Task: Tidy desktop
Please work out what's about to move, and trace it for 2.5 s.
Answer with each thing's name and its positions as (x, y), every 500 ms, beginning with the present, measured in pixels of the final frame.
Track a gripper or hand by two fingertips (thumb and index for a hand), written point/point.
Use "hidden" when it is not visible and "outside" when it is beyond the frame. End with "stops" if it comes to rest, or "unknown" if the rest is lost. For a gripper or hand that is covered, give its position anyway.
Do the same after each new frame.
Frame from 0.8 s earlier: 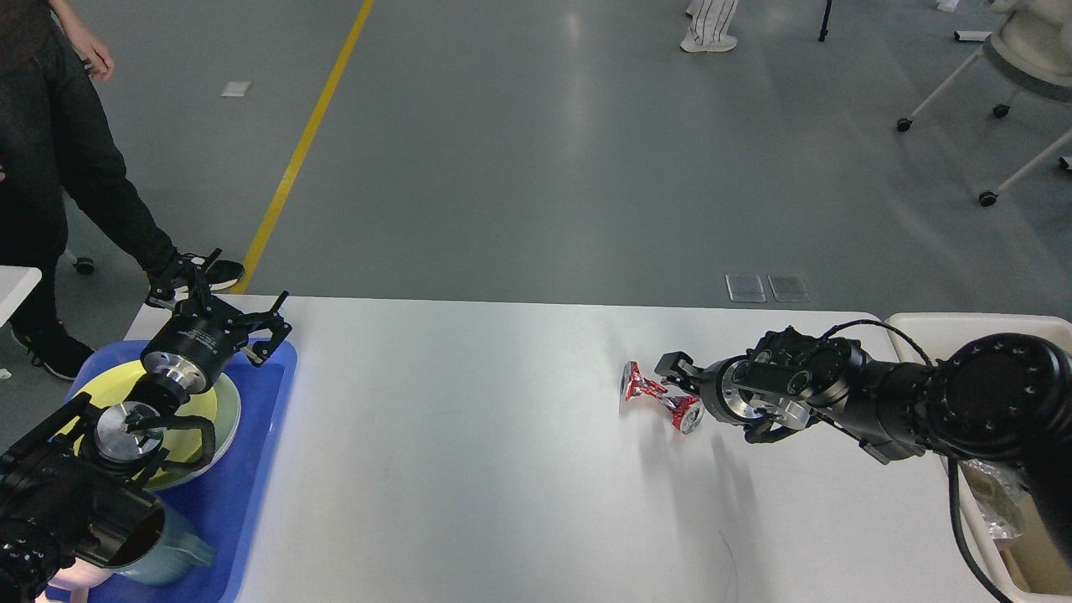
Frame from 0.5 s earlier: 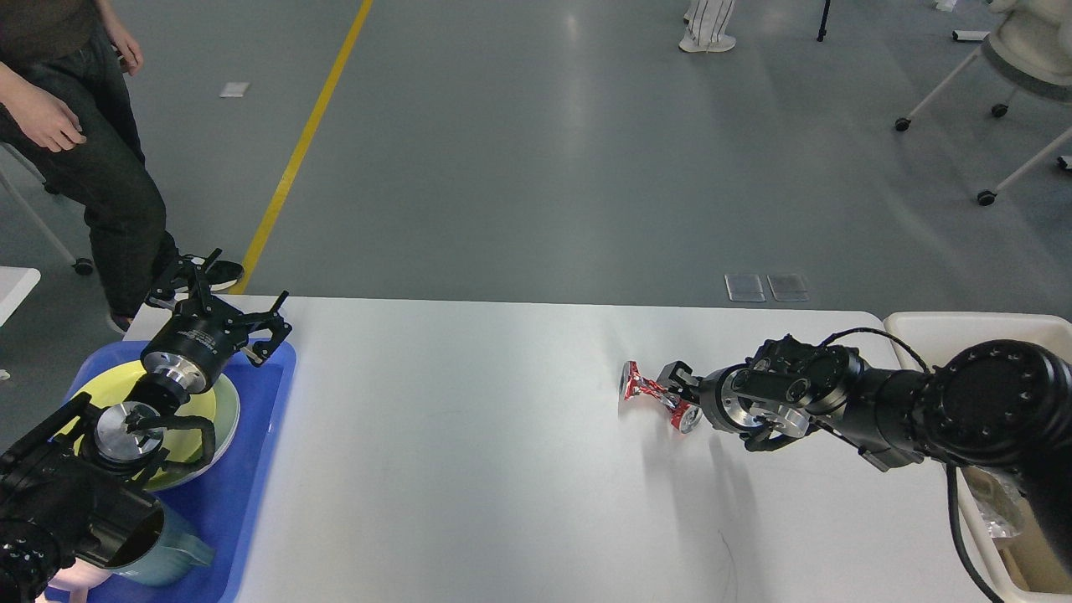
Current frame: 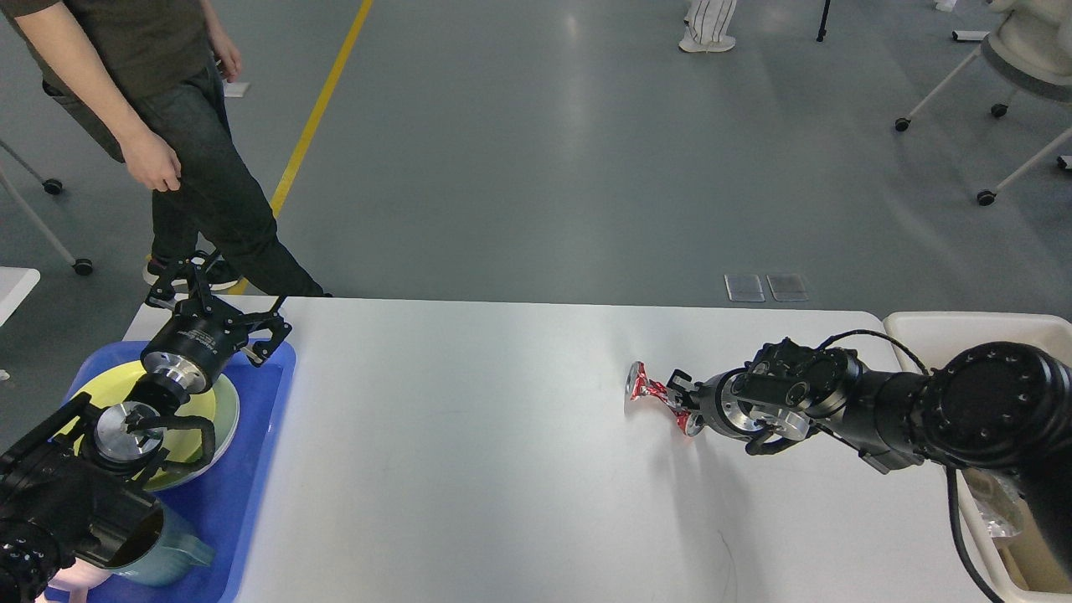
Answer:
crushed red can: (663, 399) (667, 384) (751, 169) (947, 281) hidden hidden
hand on the left: (179, 171)/(176, 188) (392, 159)/(386, 173) (492, 201)/(486, 219) (663, 228)/(654, 242) (776, 246)/(767, 259) (703, 265)/(692, 278)
hand on the right: (230, 75)/(238, 77) (373, 82)/(379, 89) outside outside outside outside
robot's right gripper: (688, 411)/(695, 415) (708, 377)/(708, 377) (766, 190)/(766, 190) (978, 297)/(979, 298) (1043, 377)/outside (973, 238)/(951, 302)

